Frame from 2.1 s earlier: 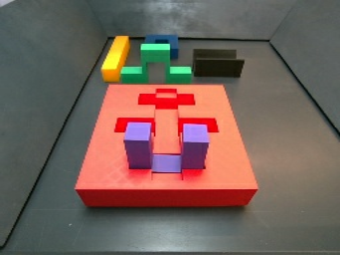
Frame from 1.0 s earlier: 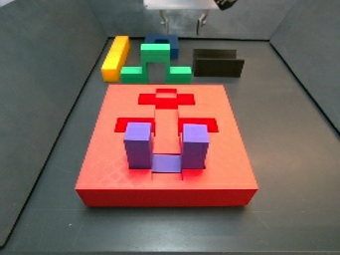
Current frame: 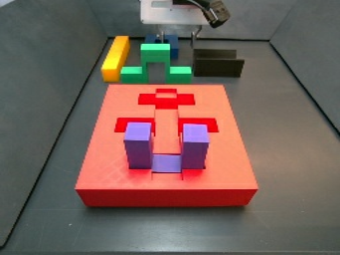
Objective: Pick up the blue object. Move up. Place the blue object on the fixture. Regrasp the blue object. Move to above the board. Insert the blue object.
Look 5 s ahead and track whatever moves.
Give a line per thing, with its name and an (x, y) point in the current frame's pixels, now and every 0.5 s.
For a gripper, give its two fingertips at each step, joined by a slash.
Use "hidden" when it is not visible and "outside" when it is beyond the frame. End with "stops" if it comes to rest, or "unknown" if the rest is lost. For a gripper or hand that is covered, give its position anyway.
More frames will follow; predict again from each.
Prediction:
blue U-shaped block: (161, 46) (161, 46) (161, 46) (165, 47) (165, 46) (166, 47) (171, 38) (177, 25) (188, 18) (202, 16) (212, 19)
gripper: (191, 47)/(164, 47) (191, 50)/(163, 50) (190, 52)/(163, 52) (183, 53)/(171, 53) (183, 52)/(171, 52) (184, 53)/(171, 54) (184, 40)/(171, 40) (191, 33)/(177, 33) (211, 17)/(196, 17) (225, 15)/(209, 16) (237, 17)/(220, 17)

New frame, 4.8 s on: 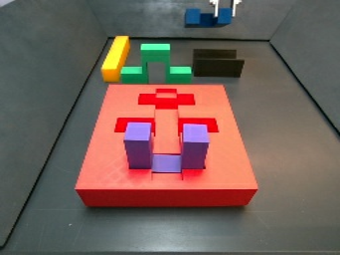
blue U-shaped block: (208, 18) (218, 22) (228, 35) (229, 41) (226, 45) (224, 49) (222, 53) stops
gripper: (232, 16)/(216, 17) (244, 19)/(227, 19) (254, 30)/(237, 31) (259, 34)/(242, 36) (252, 40)/(236, 41) (249, 43)/(233, 45) (260, 39)/(224, 42) (264, 38)/(228, 39) (264, 37)/(229, 37) (263, 38)/(228, 37) (261, 38)/(226, 35)

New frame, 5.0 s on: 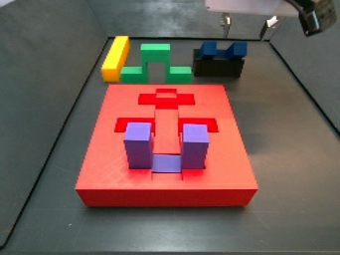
blue U-shaped block: (222, 53) (222, 53) (222, 53) (222, 53) (222, 53) (222, 53) (222, 53) (224, 51) (223, 50) (223, 51) (226, 42)
gripper: (261, 38)/(226, 35) (260, 38)/(224, 36) (262, 36)/(225, 33) (265, 34)/(229, 31) (259, 40)/(224, 40) (260, 40)/(225, 41) (258, 47)/(224, 48) (248, 49)/(233, 49) stops

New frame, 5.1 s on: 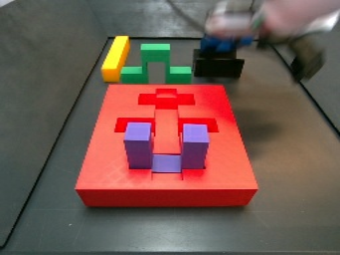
blue U-shaped block: (227, 39) hidden hidden hidden hidden (152, 2) (175, 17) (191, 45) (182, 64) (171, 72) (165, 74)
gripper: (250, 37)/(235, 37) outside outside outside outside outside outside (225, 25)/(200, 26) (215, 47)/(191, 48) (203, 56)/(180, 57) (197, 58)/(174, 58)

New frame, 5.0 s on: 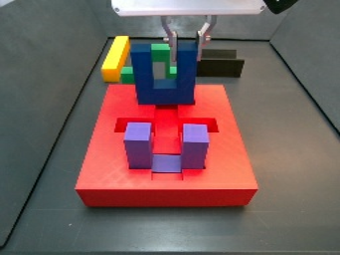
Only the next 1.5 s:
blue U-shaped block: (165, 74) (165, 80) (165, 86) (165, 92)
gripper: (197, 58)/(174, 58) (196, 60)/(174, 60) (196, 69)/(174, 69) (194, 81)/(174, 81)

